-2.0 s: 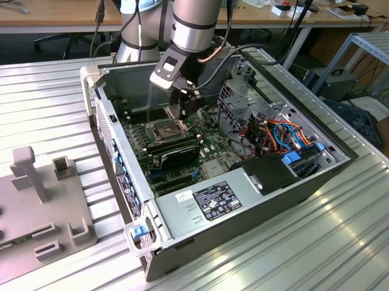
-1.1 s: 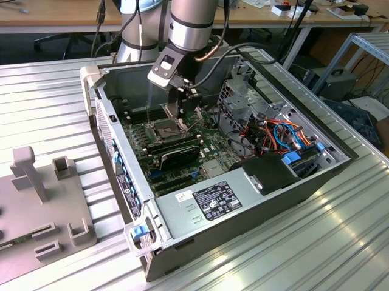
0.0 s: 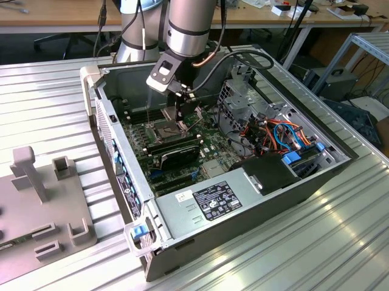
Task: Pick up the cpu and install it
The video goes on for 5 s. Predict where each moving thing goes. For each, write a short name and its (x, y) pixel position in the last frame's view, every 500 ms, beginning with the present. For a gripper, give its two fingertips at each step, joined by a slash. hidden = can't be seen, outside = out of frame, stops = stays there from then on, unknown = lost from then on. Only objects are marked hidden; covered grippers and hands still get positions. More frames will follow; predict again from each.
square silver CPU: (171, 113) (170, 114) (170, 115) (170, 115) (170, 116) (170, 117) (169, 119) (169, 121) (168, 122) stops
gripper: (179, 118)/(172, 106) (179, 120)/(171, 108) (179, 120)/(171, 108) (179, 120)/(171, 108) (179, 121)/(171, 109) (178, 123)/(171, 111) (178, 125)/(170, 113) (177, 126)/(169, 114) (176, 128)/(168, 116) stops

